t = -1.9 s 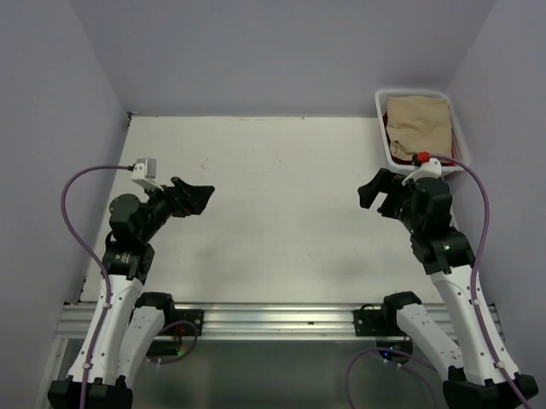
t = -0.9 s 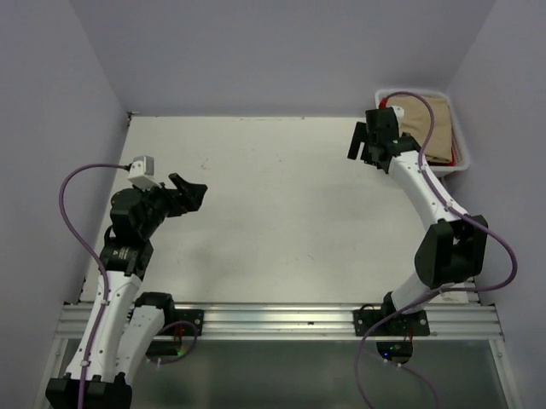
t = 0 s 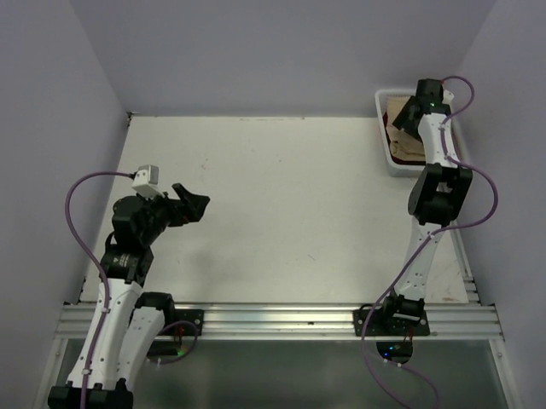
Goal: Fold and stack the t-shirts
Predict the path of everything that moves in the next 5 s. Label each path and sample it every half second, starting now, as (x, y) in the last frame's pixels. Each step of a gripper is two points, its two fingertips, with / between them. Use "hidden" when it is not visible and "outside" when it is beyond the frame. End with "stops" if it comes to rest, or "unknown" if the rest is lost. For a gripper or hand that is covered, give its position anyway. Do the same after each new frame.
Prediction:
tan t-shirt: (419, 128) (419, 129) (418, 130) (408, 127) (355, 140) (335, 159) (316, 178) (304, 192) (304, 197) stops
robot's left gripper: (183, 200)/(207, 197) (183, 202)/(208, 199) (184, 203)/(208, 200) (188, 206)/(212, 203) (190, 208)/(213, 207) (181, 207)/(205, 205) (180, 209)/(205, 206) (209, 218)/(228, 213) (235, 199)/(252, 197) (270, 196)/(285, 195) (270, 193)/(282, 192)
robot's right gripper: (401, 129)/(423, 142) (388, 131)/(403, 142) (395, 138)/(395, 138) (406, 116)/(407, 116) (323, 131)/(323, 131) (281, 143)/(281, 144) (313, 162)/(313, 162) (337, 171)/(337, 171) (330, 176)/(352, 185) (346, 176)/(369, 185) (349, 183)/(373, 191)

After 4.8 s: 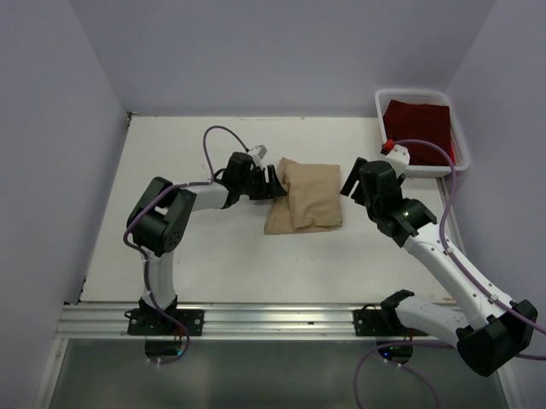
tan t-shirt: (305, 197) (305, 197) (306, 197) (283, 190) (262, 181) (255, 173) (241, 198) (238, 217) (243, 230) (266, 239) (281, 247)
robot's left gripper: (271, 194)/(286, 194) (266, 204)/(278, 204) (280, 214)/(281, 214) (270, 199)/(270, 199) (259, 150)/(259, 150) (244, 131)/(244, 131) (222, 161)/(223, 162) (198, 187)/(199, 187) (206, 237)/(206, 237) (209, 256)/(210, 256) (197, 246)/(221, 244)
robot's right gripper: (349, 181)/(372, 189) (350, 187)/(373, 195) (351, 190)/(373, 197) (333, 199)/(353, 202) (313, 189)/(333, 190) (303, 187)/(324, 187) (277, 199)/(296, 198) (276, 213)/(284, 212) (296, 215)/(296, 215) (341, 228)/(341, 228) (357, 234)/(369, 236)

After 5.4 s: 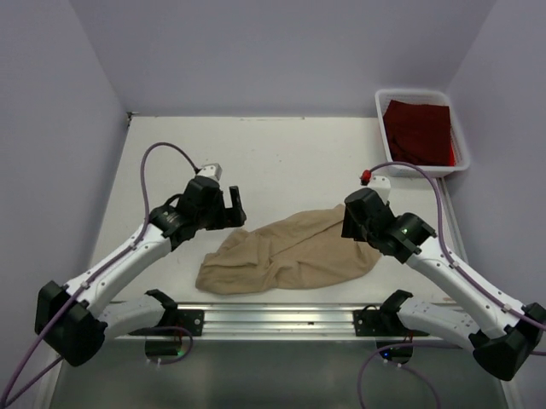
tan t-shirt: (290, 253) (290, 253) (290, 253) (290, 253) (290, 253) (283, 248) (260, 228) (241, 210) (243, 211) (245, 216) (260, 232)
robot's left gripper: (215, 219)/(244, 216) (230, 229)/(251, 229) (240, 230)/(264, 236) (245, 254)/(265, 265) (247, 262)/(254, 266) (245, 231)/(245, 231) (213, 167)/(213, 167) (187, 143)/(187, 143) (187, 138)/(187, 138) (182, 147)/(182, 147) (220, 187)/(220, 187)
robot's right gripper: (347, 225)/(365, 227) (342, 223)/(359, 224) (333, 225)/(349, 226) (331, 225)/(347, 226) (333, 227)/(347, 227) (339, 225)/(352, 225) (343, 209)/(369, 213) (338, 210)/(360, 214) (312, 208)/(334, 211) (315, 222)/(316, 223) (338, 206)/(338, 206)

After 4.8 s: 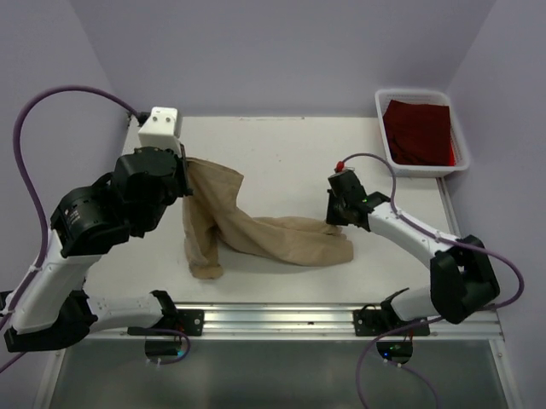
tan t-shirt: (249, 225) (280, 240) (290, 234) (292, 241) (290, 243) (290, 244) (290, 244) (271, 216) (272, 216) (279, 231) (281, 235)
robot's left gripper: (187, 162)/(187, 162) (244, 239)/(244, 239) (259, 264)/(259, 265) (248, 248)/(271, 266) (209, 205)/(238, 207) (227, 214)/(246, 217) (241, 222)/(241, 222) (230, 181)/(231, 181) (233, 201)/(233, 201) (223, 244)/(252, 251) (236, 237)/(259, 246)
robot's right gripper: (329, 219)/(329, 219) (352, 200)/(352, 200) (362, 177)/(362, 177) (365, 175)/(365, 175) (365, 180)/(365, 180) (364, 186)/(364, 186) (363, 189)/(363, 189) (362, 190)/(363, 190) (362, 191)/(363, 191) (356, 193)/(365, 195) (355, 193)/(364, 195)

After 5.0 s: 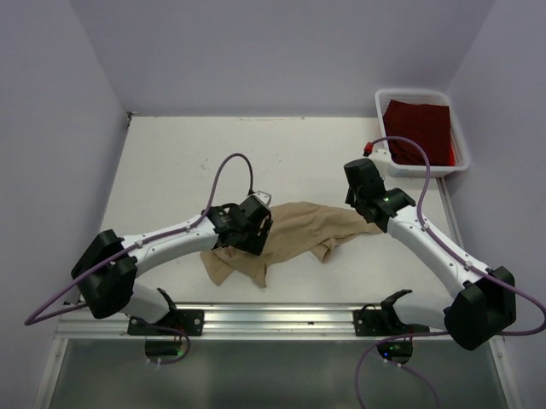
tan t-shirt: (282, 235) (276, 241) (273, 263) (273, 264) (273, 264) (273, 264) (269, 262) (258, 253) (243, 239) stops
robot's left gripper: (237, 239)/(258, 247) (254, 262)/(255, 263) (248, 309)/(270, 322) (241, 286)/(266, 299) (240, 294)/(254, 302) (251, 305)/(252, 306) (250, 279)/(250, 279) (206, 202)/(206, 202) (177, 174)/(177, 174) stops
robot's right gripper: (355, 193)/(364, 195) (357, 197)/(363, 198) (354, 199)/(363, 200) (355, 199)/(363, 200) (356, 200)/(362, 201) (357, 200)/(361, 201) (359, 206)/(371, 210) (360, 222)/(376, 227) (361, 223)/(376, 228) (358, 243)/(369, 247) (352, 246)/(362, 250)

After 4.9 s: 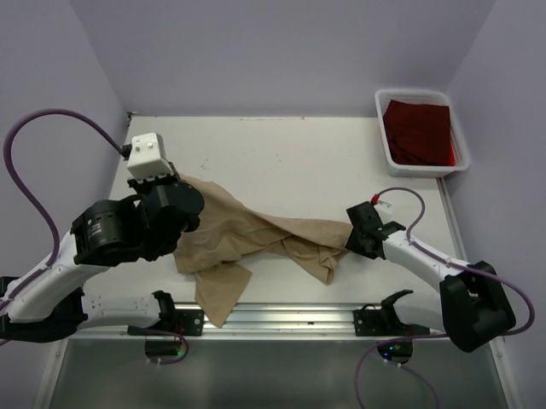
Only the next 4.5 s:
tan t-shirt: (243, 239) (241, 239) (250, 228) (266, 209) (283, 210) (283, 203) (271, 176) (258, 148) (255, 219) (272, 241)
robot's left gripper: (175, 172)/(175, 172) (172, 175)/(172, 175) (170, 172)/(171, 172) (173, 140)/(173, 140) (121, 112)/(121, 112) (207, 85)/(207, 85) (168, 80)/(168, 80) (128, 93)/(128, 93) (87, 93)/(87, 93) (174, 158)/(174, 158)
robot's right gripper: (353, 246)/(363, 250) (352, 240)/(352, 240) (360, 188)/(360, 188) (395, 155)/(395, 155) (466, 152)/(466, 152) (425, 125)/(425, 125) (374, 98)/(374, 98) (413, 114)/(413, 114) (440, 89)/(440, 89) (358, 176)/(358, 176)

